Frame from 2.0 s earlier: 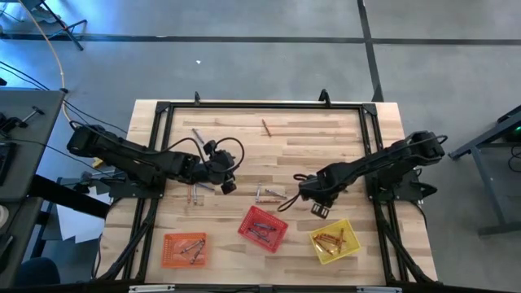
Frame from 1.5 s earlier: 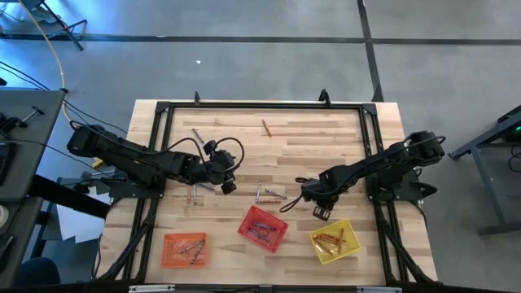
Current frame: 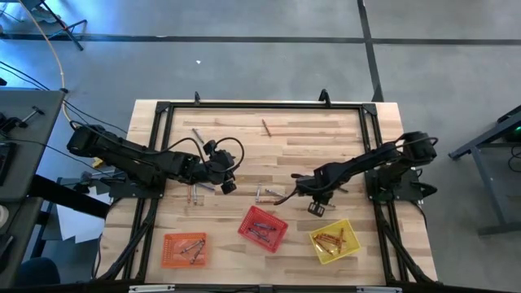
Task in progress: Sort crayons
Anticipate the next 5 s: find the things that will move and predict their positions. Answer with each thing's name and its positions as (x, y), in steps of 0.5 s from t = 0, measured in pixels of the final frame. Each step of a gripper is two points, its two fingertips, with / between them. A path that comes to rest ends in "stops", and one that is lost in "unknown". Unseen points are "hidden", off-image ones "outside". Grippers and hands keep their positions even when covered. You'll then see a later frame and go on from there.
gray crayon: (326, 203) (326, 203) hidden (279, 156) (268, 160) (264, 162) (261, 164) (256, 165) (243, 169) hidden hidden
robot's left gripper: (236, 158)/(239, 165) (236, 158)/(239, 165) (247, 154)/(250, 162) (259, 155)/(260, 163) (264, 158)/(265, 167) (265, 159)/(266, 168) (265, 163)/(265, 164) (264, 163)/(264, 163) (239, 171)/(239, 172) (219, 210)/(219, 210) (197, 236)/(197, 237)
robot's right gripper: (321, 201)/(321, 201) (312, 192)/(312, 192) (290, 161)/(290, 161) (282, 154)/(282, 154) (269, 159)/(269, 159) (259, 162)/(259, 162) (258, 162)/(258, 162) (271, 165)/(274, 155) (291, 172)/(294, 164) (294, 172)/(296, 164) (296, 173)/(298, 165)

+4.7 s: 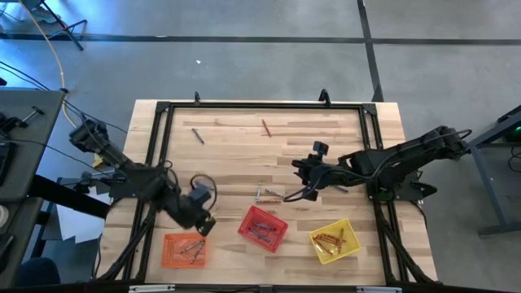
robot's left gripper: (212, 222)/(212, 222) (189, 242)/(190, 243) (181, 248)/(184, 250) (190, 241)/(194, 244) (213, 210)/(216, 214) (211, 171)/(214, 175) (204, 144)/(208, 146) (203, 142)/(208, 142) (202, 138)/(207, 137) (196, 138)/(200, 137) (195, 138)/(199, 136)
robot's right gripper: (295, 172)/(297, 164) (297, 174)/(299, 166) (297, 174)/(299, 166) (297, 174)/(299, 166) (297, 174)/(299, 166) (297, 174)/(299, 166) (297, 171)/(299, 163) (302, 166)/(304, 158) stops

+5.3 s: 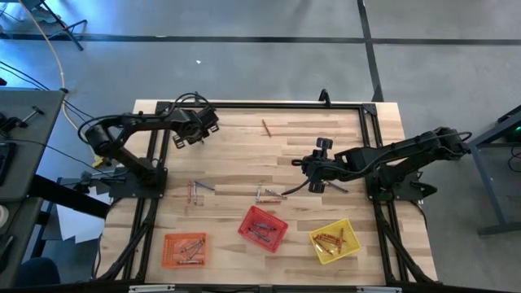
purple crayon: (198, 136) (198, 136) (197, 137) hidden hidden (257, 173) (266, 214) (263, 224) stops
robot's left gripper: (198, 137)/(202, 135) (197, 139)/(201, 137) (198, 140)/(198, 140) (202, 139)/(202, 139) (229, 140)/(229, 140) (256, 179)/(256, 179) (261, 219)/(261, 219) (258, 229)/(258, 229) (258, 228)/(258, 228) (258, 217)/(258, 219) (258, 215)/(258, 220)
robot's right gripper: (305, 166)/(307, 158) (305, 166)/(307, 158) (305, 166)/(307, 158) (307, 165)/(309, 158) (307, 165)/(309, 158) (301, 165)/(304, 158) (294, 164)/(297, 157) (290, 163)/(293, 156) stops

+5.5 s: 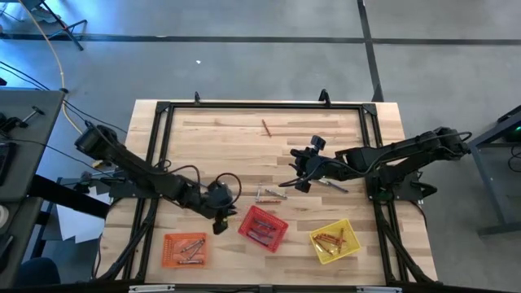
purple crayon: (204, 186) hidden hidden hidden hidden hidden hidden hidden hidden hidden (223, 169)
robot's left gripper: (236, 209)/(237, 212) (210, 196)/(211, 200) (207, 187)/(207, 190) (196, 185)/(199, 187) (195, 189)/(199, 191) (194, 189)/(197, 191) (193, 192)/(196, 194) (194, 195)/(197, 196) (193, 197)/(196, 199) (195, 198)/(195, 198) (218, 194)/(218, 194)

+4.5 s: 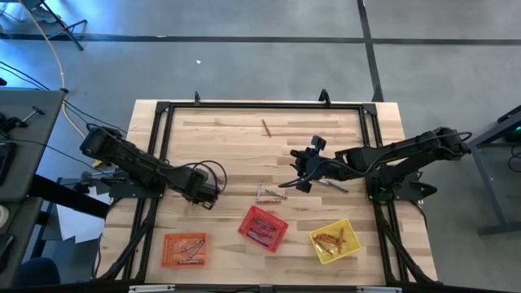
purple crayon: hidden (223, 169) (228, 165) (234, 161) (239, 157) (243, 154) (247, 151) (249, 149) stops
gray crayon: hidden hidden (202, 254) hidden hidden hidden hidden hidden (190, 247) stops
robot's left gripper: (195, 198)/(195, 198) (218, 194)/(218, 194) (208, 247)/(208, 247) (180, 264)/(180, 264) (184, 252)/(184, 252) (187, 250)/(187, 252) (187, 247)/(189, 252) (212, 228)/(213, 234) (200, 181)/(202, 185) (185, 180)/(189, 182) (184, 187)/(189, 189)

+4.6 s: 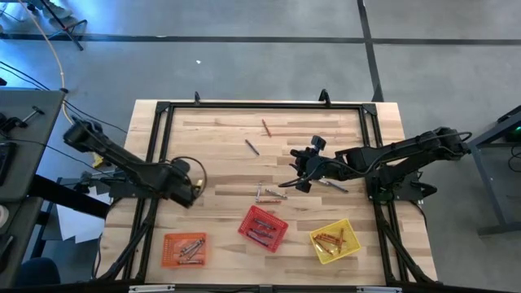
robot's left gripper: (181, 181)/(185, 183) (184, 188)/(190, 190) (186, 190)/(193, 193) (184, 193)/(191, 195) (185, 198)/(192, 199) (188, 198)/(195, 200) (191, 198)/(192, 199) (198, 189)/(198, 189) (235, 166)/(235, 166) (245, 169)/(245, 169) (254, 180)/(254, 180)
robot's right gripper: (291, 163)/(293, 156) (291, 164)/(294, 156) (291, 164)/(294, 156) (292, 164)/(294, 156) (293, 164)/(295, 156) (294, 164)/(297, 157) (296, 164)/(298, 157) (300, 165)/(302, 157) (284, 161)/(289, 154) (260, 184)/(263, 176) (257, 189)/(260, 180)

